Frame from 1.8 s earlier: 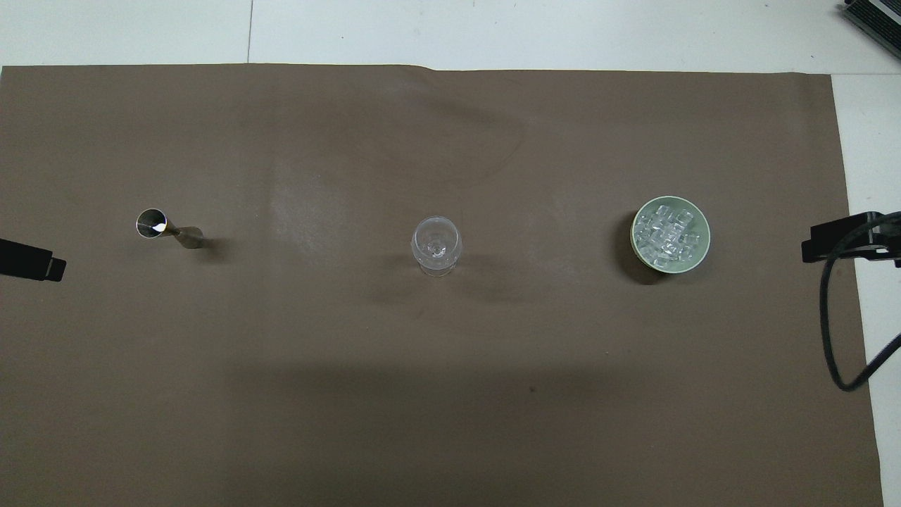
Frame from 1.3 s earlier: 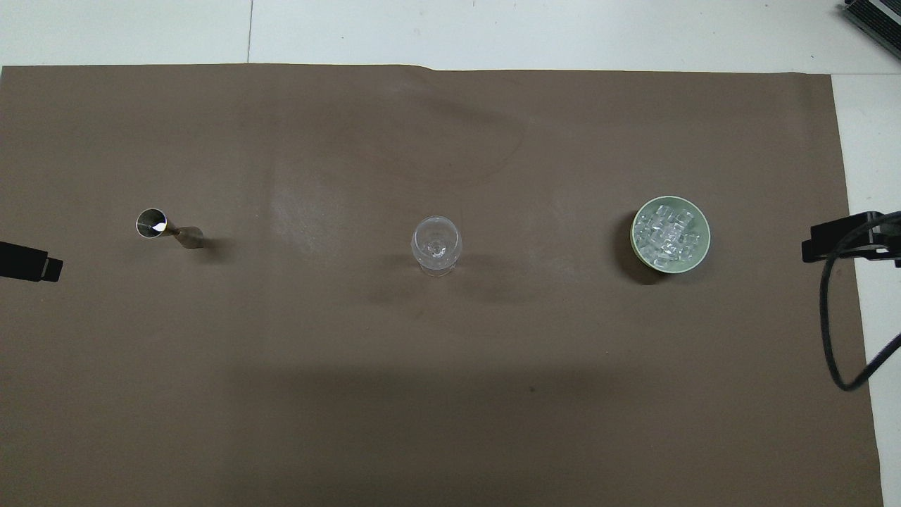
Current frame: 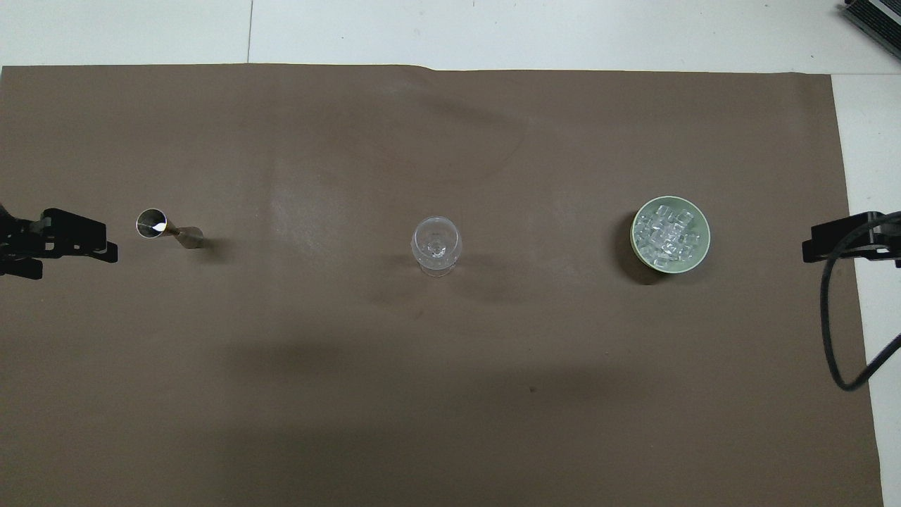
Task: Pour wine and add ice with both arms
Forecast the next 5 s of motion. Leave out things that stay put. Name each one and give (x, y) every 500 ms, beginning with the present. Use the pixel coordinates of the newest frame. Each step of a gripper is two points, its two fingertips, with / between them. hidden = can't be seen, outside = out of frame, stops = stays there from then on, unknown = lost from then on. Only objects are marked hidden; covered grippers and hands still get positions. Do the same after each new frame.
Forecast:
robot's left gripper: (113, 252)/(43, 268) (141, 233)/(82, 270) (155, 214)/(113, 267) (115, 206)/(93, 265) (104, 205)/(94, 262) (114, 211)/(107, 265) (142, 217)/(136, 267) (150, 213)/(146, 263) (158, 211)/(157, 259) (165, 210)/(165, 258) (168, 207)/(169, 257)

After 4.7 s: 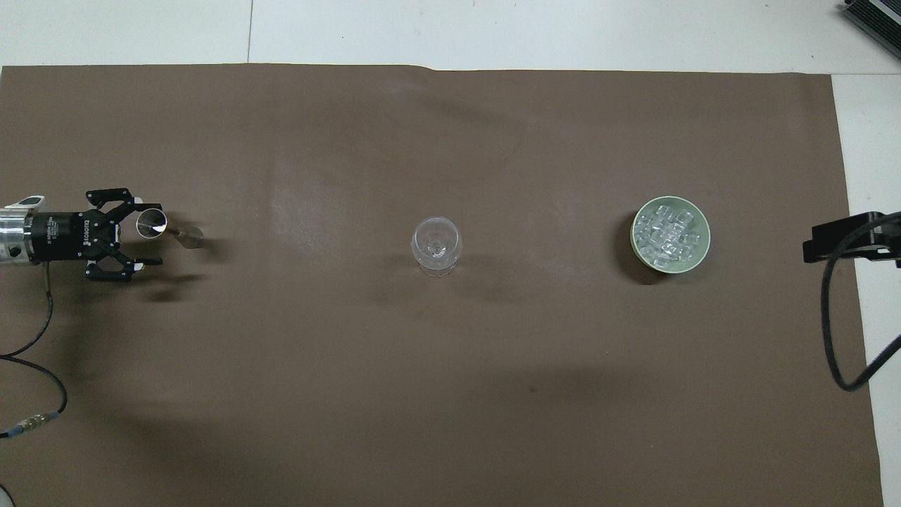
robot's left gripper: (163, 207)/(164, 256) (171, 208)/(171, 257) (180, 209)/(180, 257) (182, 209)/(182, 258) (182, 209)/(182, 258) (182, 209)/(182, 258) (186, 207)/(186, 256) (187, 207)/(187, 256) (192, 216)/(193, 247) (195, 224)/(195, 239) (195, 230)/(195, 233)

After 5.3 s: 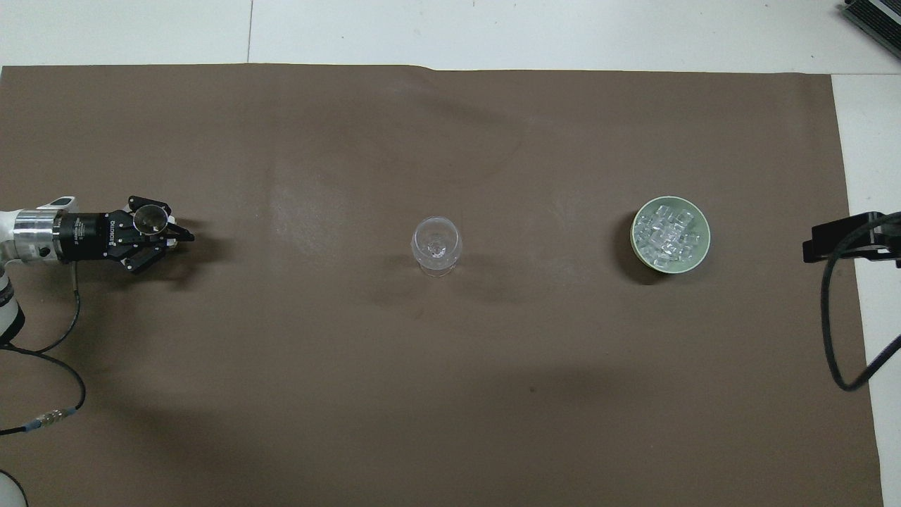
steel jigger: (166, 227) (167, 218) (153, 202) (149, 188) (174, 186) (215, 194) (266, 220) (298, 231) (329, 228) (358, 229) (382, 235)
robot's left gripper: (195, 230)/(195, 233) (198, 223)/(198, 225) (188, 206)/(188, 209) (190, 189)/(190, 193) (212, 190)/(212, 194) (256, 195)/(256, 199) (302, 229)/(302, 232) (328, 237)/(328, 241) (353, 223)/(354, 227) (382, 231)/(383, 234) (404, 237)/(405, 240)

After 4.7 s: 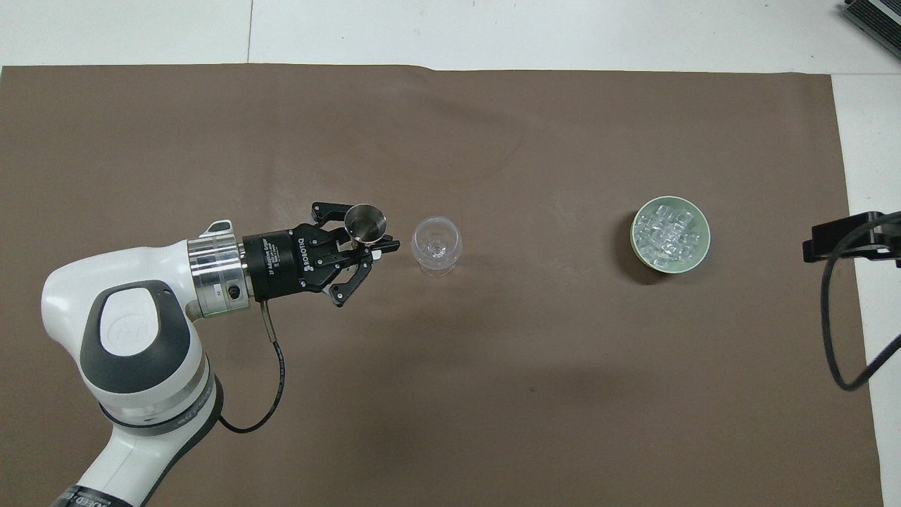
steel jigger: (369, 232) (393, 238) (394, 232) (400, 231) (405, 235) (412, 221) (412, 223) (410, 224) (407, 220) (402, 226) (399, 232)
robot's left gripper: (395, 235)/(396, 238) (413, 238)/(414, 242) (409, 224)/(410, 228) (421, 230)/(422, 233) (423, 235)/(424, 238) (426, 225)/(427, 228) (422, 225)/(423, 229) (416, 226)/(417, 230) (410, 222)/(410, 225) (404, 228)/(404, 231) (396, 230)/(396, 234)

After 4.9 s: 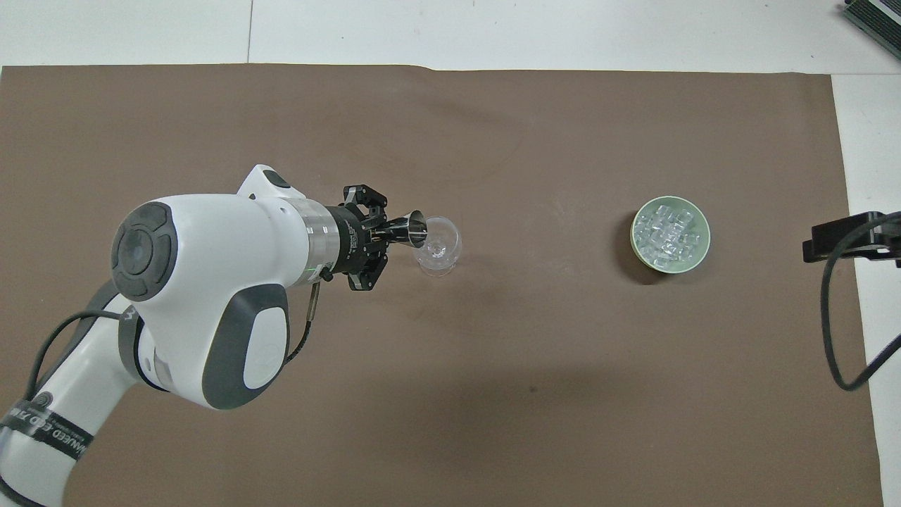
steel jigger: (398, 231) (402, 235) (403, 237) (401, 233) (403, 233) (408, 238) (409, 240) (410, 241) (411, 242) (417, 238) (376, 211)
robot's left gripper: (397, 230)/(397, 234) (396, 232)/(396, 236) (398, 237)/(398, 240) (391, 230)/(391, 233) (394, 231)/(394, 235) (395, 237)/(395, 240) (395, 238)/(395, 242) (395, 238)/(395, 242) (396, 239)/(396, 242) (404, 238)/(404, 241) (377, 216)/(377, 219)

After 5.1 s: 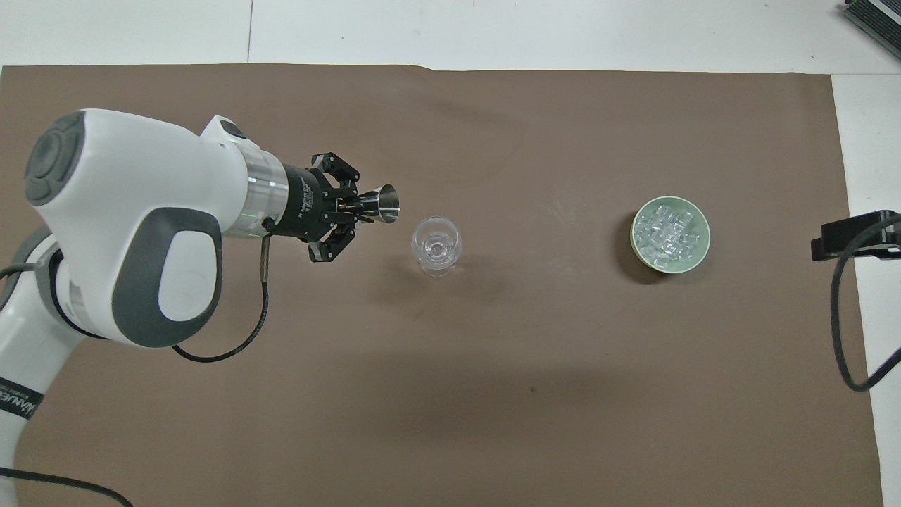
steel jigger: (369, 207) (320, 179) (239, 186) (198, 199) (166, 229) (172, 232) (180, 232) (191, 237) (200, 242) stops
robot's left gripper: (370, 211)/(370, 215) (330, 192)/(331, 195) (264, 195)/(264, 199) (231, 206)/(231, 209) (202, 233)/(201, 237) (208, 235)/(208, 238) (216, 234)/(216, 237) (228, 237)/(228, 240) (234, 242)/(234, 244) stops
robot's right gripper: outside/(819, 250) outside/(819, 250) outside/(829, 248) (868, 242)/(789, 237) (781, 235)/(714, 235) (754, 233)/(692, 234) (727, 234)/(669, 236) (712, 227)/(657, 229) (699, 229)/(655, 231) (685, 229)/(648, 230) (675, 229)/(657, 230)

